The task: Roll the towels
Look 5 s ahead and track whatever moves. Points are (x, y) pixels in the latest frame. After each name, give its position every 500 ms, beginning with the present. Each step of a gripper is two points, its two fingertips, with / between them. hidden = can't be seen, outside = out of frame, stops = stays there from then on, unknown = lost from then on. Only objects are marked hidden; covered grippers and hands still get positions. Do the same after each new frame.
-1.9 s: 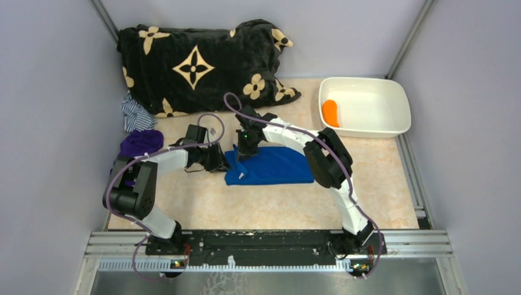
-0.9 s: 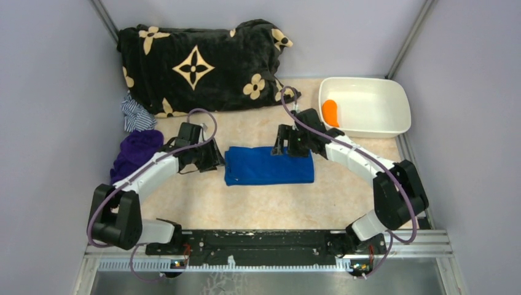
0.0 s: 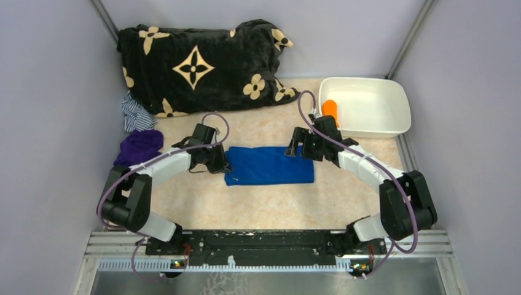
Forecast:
blue towel: (269, 165) (267, 167) (264, 169) (263, 168) (263, 166) (262, 166) (262, 166) (259, 167) (256, 167) (250, 168) (247, 168)
robot's left gripper: (233, 170)/(233, 170) (227, 180)/(227, 180) (222, 182)/(222, 182) (218, 162)/(224, 160) (230, 159)/(230, 158) (225, 157)/(230, 154) (226, 177)/(231, 174) (219, 176)/(226, 173) (220, 154)/(226, 151) (222, 151)/(229, 149) (234, 129)/(245, 129)
robot's right gripper: (286, 152)/(303, 155) (286, 155)/(303, 158) (290, 163)/(305, 167) (289, 145)/(303, 148) (287, 144)/(298, 149) (292, 144)/(302, 149) (287, 171)/(297, 175) (291, 173)/(302, 177) (283, 146)/(295, 147) (282, 163)/(295, 163) (269, 182)/(282, 178)

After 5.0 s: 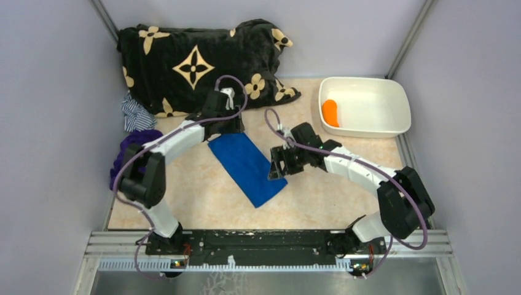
blue towel: (247, 168) (250, 165) (250, 164) (251, 163) (252, 163) (253, 159) (253, 154) stops
robot's left gripper: (231, 129)/(243, 128) (213, 157)/(225, 154) (233, 136)/(245, 133) (235, 126)/(247, 124) (245, 135)/(252, 134) (248, 129)/(255, 128) (238, 125)/(249, 123) (220, 173)/(230, 168) (218, 187)/(227, 181) (220, 188)/(229, 180) (223, 190)/(231, 181)
robot's right gripper: (269, 177)/(282, 174) (270, 170)/(282, 168) (260, 194)/(272, 191) (275, 145)/(286, 145) (260, 127)/(268, 130) (269, 125)/(277, 128) (271, 130)/(281, 130) (248, 182)/(256, 172) (250, 198)/(253, 190) (252, 196)/(256, 188) (252, 190)/(253, 189)

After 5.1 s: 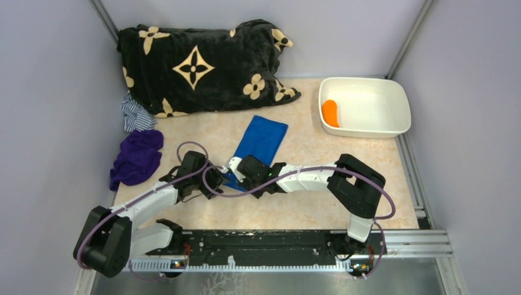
robot's left gripper: (223, 190)/(231, 180) (226, 189)/(231, 181) (222, 184)/(224, 180) (214, 180)/(219, 176) (208, 181)/(219, 174) (213, 191)/(224, 185) (223, 187)/(232, 181) (224, 182)/(232, 176) stops
robot's right gripper: (251, 191)/(251, 191) (249, 192)/(249, 191) (247, 193)/(248, 192) (247, 191)/(248, 191) (250, 191)/(251, 191) (254, 190)/(255, 190) (254, 190)/(255, 190) (255, 190)/(255, 190) (257, 188)/(258, 188) (252, 185)/(256, 181) (246, 190)/(250, 184)

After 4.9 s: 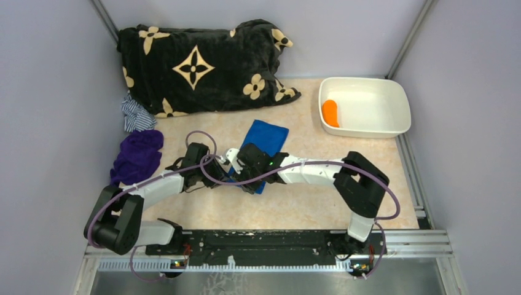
robot's left gripper: (226, 181)/(230, 178) (226, 180)/(231, 176) (229, 178)/(233, 175) (230, 177)/(235, 173) (212, 177)/(223, 170) (217, 188)/(227, 179) (228, 181)/(236, 174) (233, 179)/(237, 176) (233, 179)/(236, 176) (232, 179)/(237, 176) (221, 180)/(231, 173)
robot's right gripper: (244, 189)/(248, 182) (250, 188)/(254, 181) (254, 186)/(258, 178) (257, 180)/(258, 180) (249, 192)/(249, 192) (251, 189)/(251, 189) (251, 189)/(251, 189) (253, 186)/(255, 185) (247, 185)/(254, 176) (254, 190)/(257, 186) (251, 189)/(251, 189)

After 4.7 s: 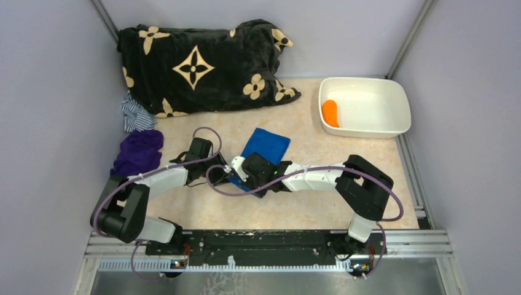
robot's right gripper: (253, 190)/(253, 189) (251, 188)/(251, 187) (253, 188)/(253, 188) (253, 184)/(256, 183) (244, 187)/(250, 176) (250, 191)/(255, 180) (247, 186)/(248, 184) (243, 189)/(243, 188) (245, 189)/(246, 189) (250, 187)/(257, 183) (247, 191)/(254, 180)

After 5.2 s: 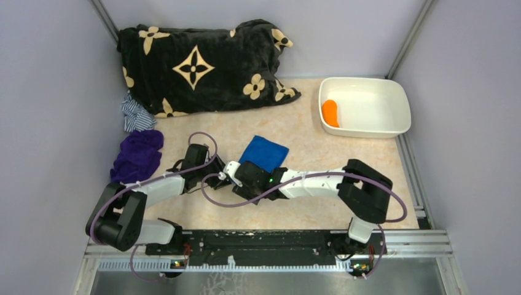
robot's right gripper: (250, 194)/(256, 183) (254, 187)/(255, 185) (249, 190)/(250, 189) (251, 190)/(252, 190) (255, 187)/(261, 184) (251, 192)/(257, 181) (255, 191)/(260, 180) (255, 186)/(257, 183) (248, 190)/(250, 188) (252, 190)/(253, 190) (257, 186)/(265, 181)

